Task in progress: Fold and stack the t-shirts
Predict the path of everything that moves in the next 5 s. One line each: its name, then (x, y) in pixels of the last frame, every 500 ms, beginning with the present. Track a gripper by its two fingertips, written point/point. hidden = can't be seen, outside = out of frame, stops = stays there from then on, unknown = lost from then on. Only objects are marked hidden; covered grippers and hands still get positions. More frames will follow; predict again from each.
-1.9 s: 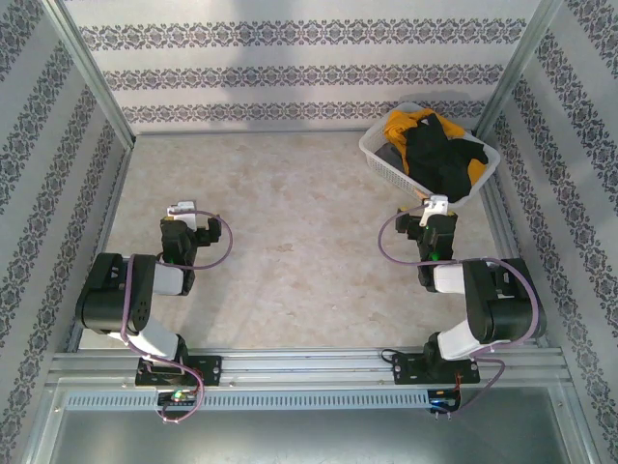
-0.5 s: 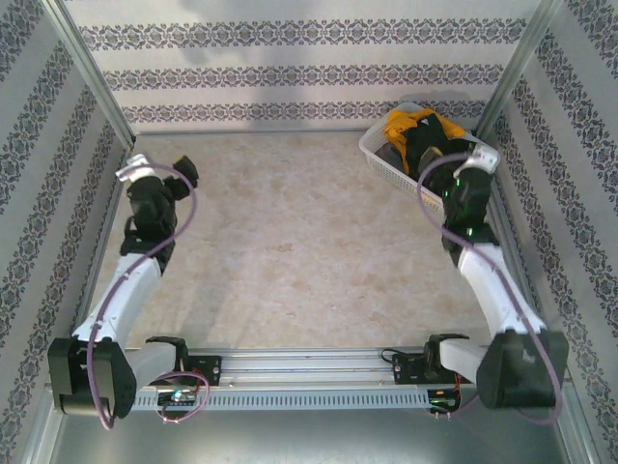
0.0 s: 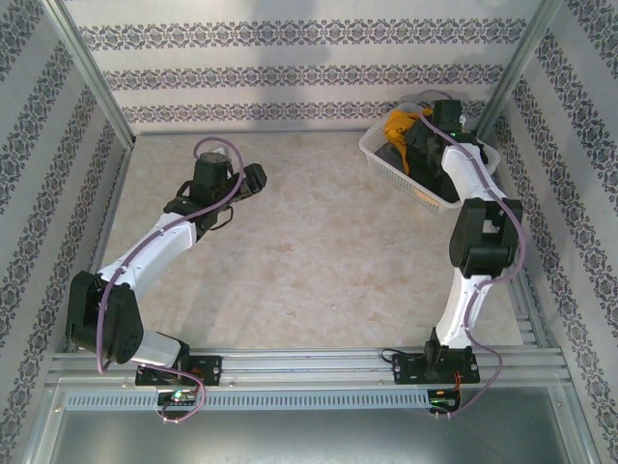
black t-shirt: (440, 158) (440, 159) (431, 109) (340, 186) (298, 229) (300, 229) (300, 229) (292, 230) (278, 232) (264, 234) (262, 220)
robot's left gripper: (232, 184)/(258, 173) (231, 184)/(248, 176) (233, 190)/(248, 183) (197, 197)/(216, 187) (198, 246)/(216, 231) (237, 253)/(257, 239) (236, 217)/(253, 205) (245, 227)/(248, 225) (196, 207)/(197, 207) (145, 241)/(145, 241) (155, 202)/(155, 202)
robot's right gripper: (415, 136)/(442, 154) (421, 152)/(422, 152) (454, 64)/(456, 65) (249, 135)/(273, 128) (300, 192)/(324, 193) (357, 223)/(378, 233) (361, 247)/(383, 257) (354, 260)/(374, 271) (364, 265)/(365, 265) (361, 226)/(362, 227) (368, 175)/(369, 175)

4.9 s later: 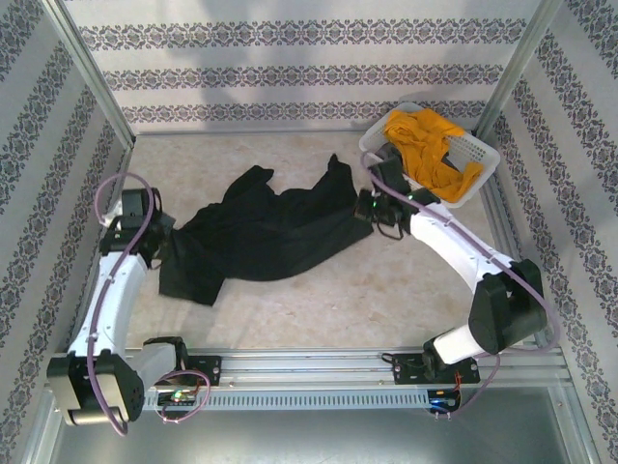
black t-shirt: (262, 232) (266, 173) (262, 171) (252, 156) (240, 139) (243, 189) (253, 218) (256, 218) (256, 218) (255, 217) (262, 218)
robot's left gripper: (158, 228)/(158, 227) (115, 133)/(115, 132) (84, 117)/(84, 117) (138, 133)/(138, 133) (56, 59)/(56, 58) (158, 246)/(159, 243) (172, 274)/(177, 262) (149, 266)/(160, 244) (165, 276)/(175, 256) (169, 279)/(175, 264) (162, 279)/(167, 266)
robot's right gripper: (363, 209)/(363, 209) (415, 88)/(415, 88) (417, 92)/(418, 92) (354, 92)/(354, 92) (392, 38)/(392, 38) (364, 216)/(364, 216) (373, 222)/(383, 230) (369, 208)/(381, 214) (373, 244)/(385, 251) (376, 246)/(376, 246) (397, 242)/(398, 242)

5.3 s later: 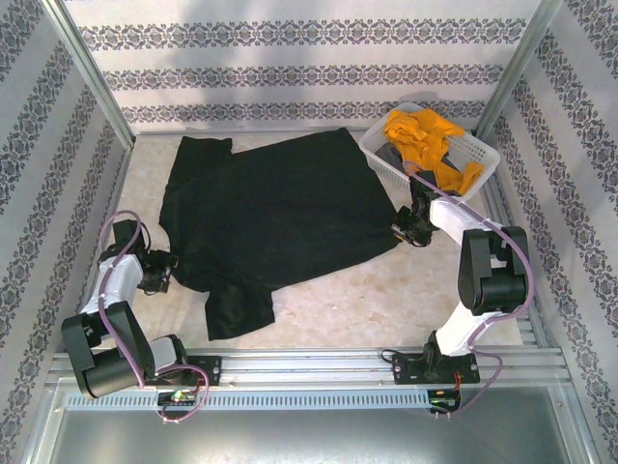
black t-shirt: (268, 218) (268, 218) (268, 218) (267, 219) (267, 219) (267, 219) (267, 220) (266, 219) (264, 205) (267, 197) (271, 189)
robot's left gripper: (169, 281)/(174, 266) (181, 284)/(184, 270) (198, 285)/(200, 272) (198, 295)/(201, 280) (189, 299)/(192, 291) (181, 301)/(189, 284) (195, 308)/(201, 294) (194, 303)/(195, 302) (173, 231)/(173, 231) (140, 237)/(140, 237) (174, 219)/(174, 219)
robot's right gripper: (401, 236)/(401, 236) (399, 239)/(399, 239) (398, 239)/(398, 239) (396, 239)/(396, 239) (395, 239)/(396, 240) (396, 240)/(396, 240) (396, 240)/(396, 240) (396, 238)/(396, 238) (390, 189)/(391, 189) (399, 188)/(399, 188) (354, 156)/(355, 156)

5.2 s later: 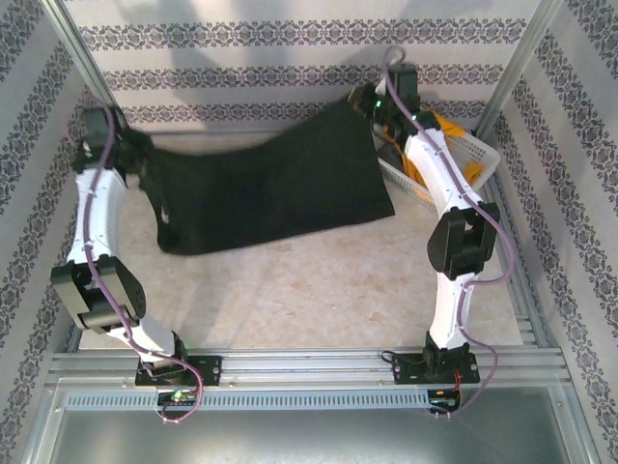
black t-shirt: (272, 186) (234, 130) (247, 196) (249, 211) (249, 211) (249, 211) (249, 211) (255, 214) (270, 217) (278, 218) (277, 218)
white plastic laundry basket: (429, 158) (429, 158) (429, 158) (431, 158) (438, 158) (450, 157) (456, 157) stops
orange t-shirt: (430, 153) (430, 153) (430, 153) (432, 152) (436, 150) (449, 151) (457, 152) stops
robot's left gripper: (149, 149)/(149, 149) (70, 101)/(70, 101) (174, 286)/(177, 270) (174, 284)/(177, 271) (187, 264)/(190, 252) (190, 262)/(193, 249) (184, 250)/(188, 238) (182, 245)/(186, 232) (186, 244)/(190, 231) (194, 259)/(199, 248) (206, 333)/(215, 320)
robot's right gripper: (355, 96)/(355, 97) (399, 51)/(400, 51) (368, 216)/(376, 222) (371, 214)/(378, 218) (354, 152)/(362, 156) (383, 138)/(389, 143) (334, 170)/(343, 176) (352, 203)/(360, 210) (382, 221)/(389, 228) (388, 208)/(397, 218) (380, 245)/(394, 254)

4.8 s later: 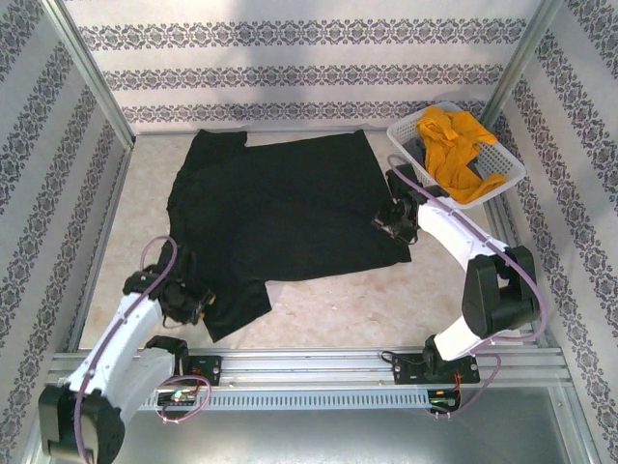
black t-shirt: (277, 218) (277, 218) (277, 218) (277, 218) (277, 214) (278, 209) (278, 204) (276, 199) (275, 194) stops
robot's left gripper: (203, 312)/(210, 301) (210, 341)/(219, 330) (215, 335)/(215, 335) (213, 311)/(213, 311) (210, 306)/(210, 306) (212, 263)/(213, 263) (201, 230)/(201, 230) (188, 214)/(188, 214) (186, 203)/(186, 203) (189, 202)/(189, 202) (173, 227)/(182, 210)
robot's right gripper: (381, 224)/(393, 233) (385, 248)/(399, 257) (390, 245)/(403, 255) (406, 255)/(415, 265) (407, 255)/(407, 255) (405, 251)/(405, 251) (402, 223)/(402, 223) (396, 201)/(396, 202) (390, 186)/(390, 187) (385, 184)/(385, 184) (390, 190)/(401, 200)

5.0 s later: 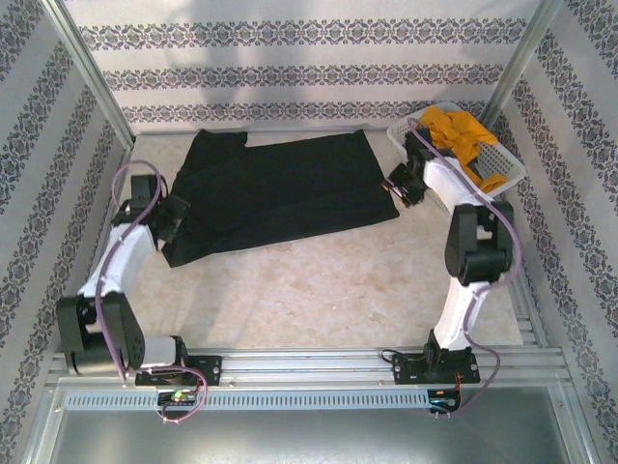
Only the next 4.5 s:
black t-shirt: (275, 193) (275, 193) (275, 193) (276, 197) (281, 215) (289, 237) (291, 244) stops
robot's left gripper: (173, 226)/(182, 209) (180, 279)/(185, 261) (180, 261)/(183, 250) (173, 254)/(173, 254) (174, 277)/(174, 276) (171, 303)/(173, 294) (197, 285)/(205, 267) (227, 288)/(234, 274) (235, 265)/(235, 265) (257, 241)/(257, 241)
robot's right gripper: (389, 189)/(400, 199) (392, 213)/(401, 223) (393, 213)/(399, 218) (398, 214)/(398, 215) (411, 250)/(412, 250) (421, 287)/(421, 288) (368, 242)/(380, 249) (338, 241)/(349, 247) (340, 239)/(349, 244) (346, 236)/(354, 241)

